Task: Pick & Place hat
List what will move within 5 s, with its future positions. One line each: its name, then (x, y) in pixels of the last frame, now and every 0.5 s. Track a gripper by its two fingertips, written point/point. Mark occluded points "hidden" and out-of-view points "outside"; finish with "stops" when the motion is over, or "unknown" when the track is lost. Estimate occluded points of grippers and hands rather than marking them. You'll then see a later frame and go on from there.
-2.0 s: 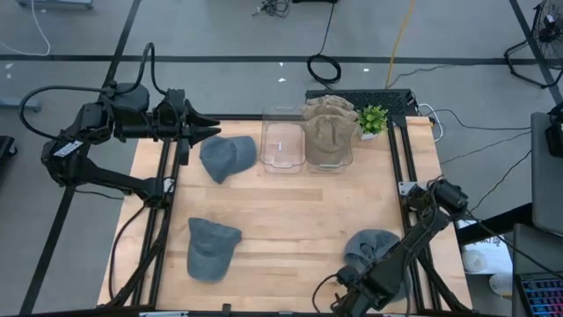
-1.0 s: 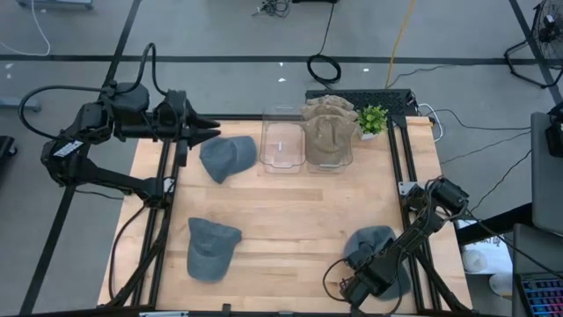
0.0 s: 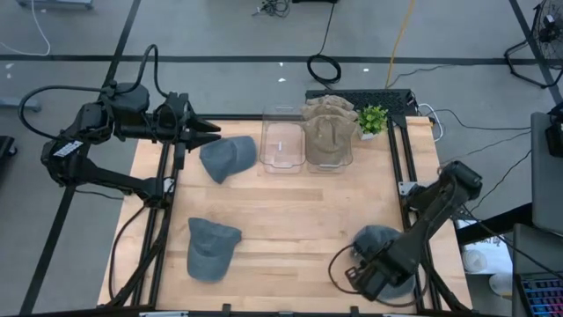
blue-gray baseball cap: (383, 260) (383, 260) (384, 261) (384, 260) (383, 260) (383, 260) (383, 260) (377, 249) (360, 222) (320, 191) (292, 162)
robot's left gripper: (222, 129)/(222, 136) (222, 129)/(222, 136) (221, 134)/(221, 140) (218, 152)/(216, 158) (217, 154)/(215, 159) (217, 154)/(216, 159) (216, 157)/(214, 163) (216, 158)/(213, 164) (216, 157)/(214, 162) (218, 152)/(216, 158) (223, 135)/(222, 142)
robot's right gripper: (372, 266)/(372, 266) (361, 264)/(361, 264) (327, 283)/(330, 280) (343, 274)/(347, 273) (365, 268)/(374, 266) (360, 275)/(375, 269) (372, 271)/(384, 266) (375, 265)/(376, 264) (363, 235)/(363, 235) (342, 208)/(342, 208) (306, 181)/(306, 181)

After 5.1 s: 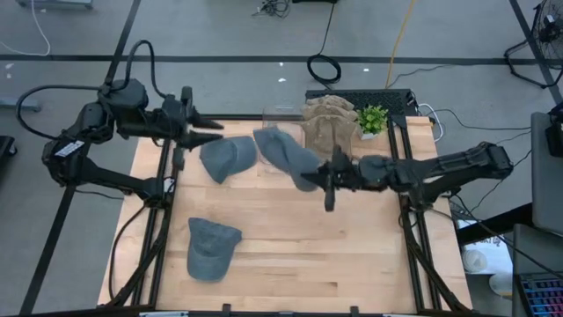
blue-gray baseball cap: (287, 157) (284, 153) (281, 149) (279, 147) (280, 148) (281, 149) (274, 142) (270, 118) (271, 104) (278, 107) (282, 114)
robot's left gripper: (224, 127)/(224, 136) (241, 103)/(242, 113) (256, 98)/(256, 114) (264, 116)/(263, 131) (270, 121)/(270, 134) (269, 131)/(269, 132) (263, 118)/(263, 119) (261, 93)/(261, 95) (274, 89)/(274, 90) (287, 89)/(287, 90) (291, 100)/(291, 101)
robot's right gripper: (302, 173)/(302, 173) (293, 153)/(293, 153) (294, 160)/(294, 160) (294, 161)/(294, 161) (294, 161)/(294, 161) (294, 161)/(294, 161) (305, 163)/(306, 155) (328, 158)/(329, 147) stops

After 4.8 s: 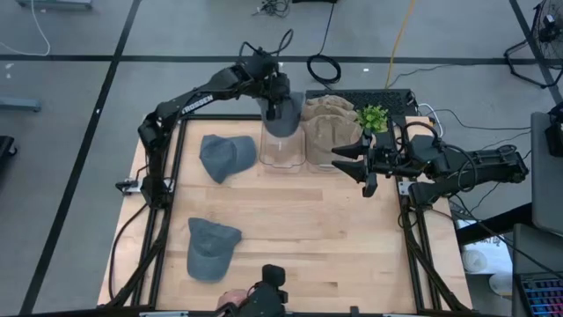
blue-gray baseball cap: (227, 157) (227, 157) (227, 157) (227, 157) (227, 157) (227, 157) (227, 157) (227, 157) (227, 157) (221, 151) (215, 146)
robot's left gripper: (289, 96)/(289, 98) (287, 106)/(287, 108) (275, 88)/(281, 102) (255, 96)/(269, 105) (221, 127)/(239, 132) (205, 139)/(225, 142) (190, 154)/(210, 154) (190, 157)/(209, 155) (198, 161)/(215, 158) (212, 160)/(214, 159) (215, 144)/(216, 144)

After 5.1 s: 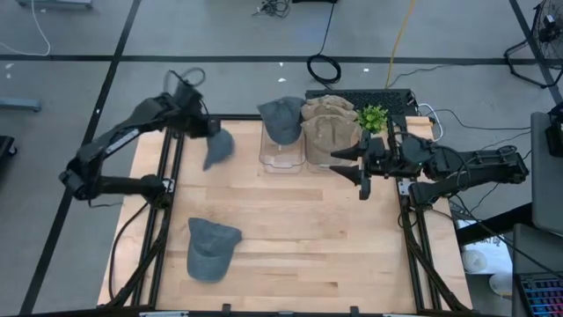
blue-gray baseball cap: (214, 144) (220, 138) (225, 132) (241, 133) (265, 144) (272, 148) (273, 147) (275, 146) (293, 138) (315, 124) (314, 120)
robot's left gripper: (212, 136)/(213, 136) (204, 110)/(205, 110) (204, 118)/(205, 119) (233, 131)/(234, 133) (251, 148)/(252, 150) (255, 147)/(255, 149) (253, 148)/(253, 150) (252, 143)/(255, 153) (258, 132)/(263, 148) (258, 112)/(263, 125) (264, 105)/(265, 118)
robot's right gripper: (330, 165)/(331, 154) (326, 161)/(329, 148) (333, 141)/(336, 124) (319, 145)/(323, 130) (307, 142)/(315, 133) (296, 154)/(301, 146) (293, 156)/(293, 150) (296, 156)/(296, 156) (317, 149)/(317, 149) (341, 142)/(341, 142) (341, 138)/(341, 138)

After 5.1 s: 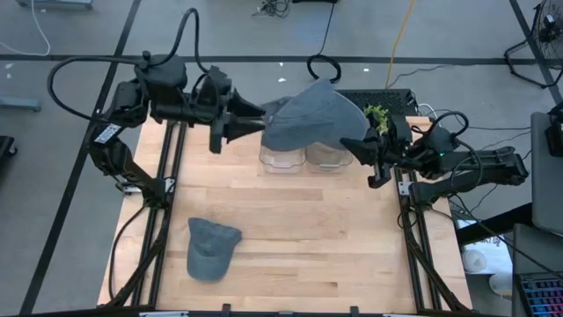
blue-gray baseball cap: (314, 119) (311, 122) (306, 126) (301, 131) (296, 136) (296, 133) (290, 129) (285, 129) (283, 132) stops
robot's left gripper: (265, 112)/(265, 125) (270, 116)/(268, 132) (269, 125)/(267, 133) (267, 116)/(267, 119) (267, 106)/(267, 109) (277, 109)/(277, 112) (283, 106)/(283, 109) (280, 104)/(280, 106) (283, 115)/(283, 118) (281, 110)/(281, 113) (271, 97)/(277, 116)
robot's right gripper: (341, 138)/(341, 138) (337, 141)/(337, 141) (334, 140)/(334, 140) (335, 146)/(334, 141) (366, 160)/(360, 145) (374, 139)/(371, 125) (370, 137)/(368, 120) stops

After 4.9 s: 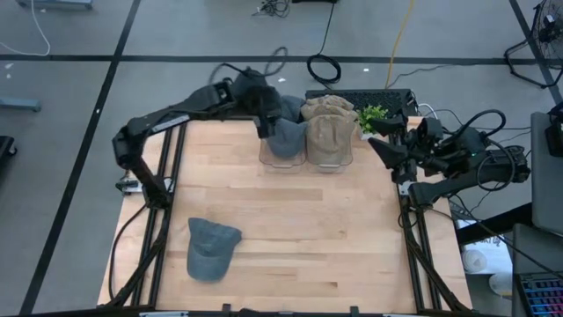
blue-gray baseball cap: (212, 248) (212, 248) (212, 248) (212, 248) (212, 248) (212, 248) (212, 248) (212, 248) (214, 245) (232, 217) (242, 184)
robot's left gripper: (278, 99)/(281, 116) (245, 103)/(253, 123) (226, 128)/(232, 147) (206, 178)/(207, 197) (196, 200)/(194, 221) (198, 214)/(196, 234) (202, 221)/(199, 240) (208, 222)/(206, 237) (207, 230)/(207, 230) (223, 212)/(223, 212) (226, 179)/(226, 179)
robot's right gripper: (368, 138)/(368, 121) (361, 141)/(361, 124) (361, 141)/(361, 124) (342, 148)/(342, 132) (336, 157)/(335, 140) (336, 161)/(335, 144) (336, 161)/(335, 144) (336, 165)/(334, 148) (339, 162)/(338, 143) (340, 149)/(342, 132) (339, 151)/(342, 130)

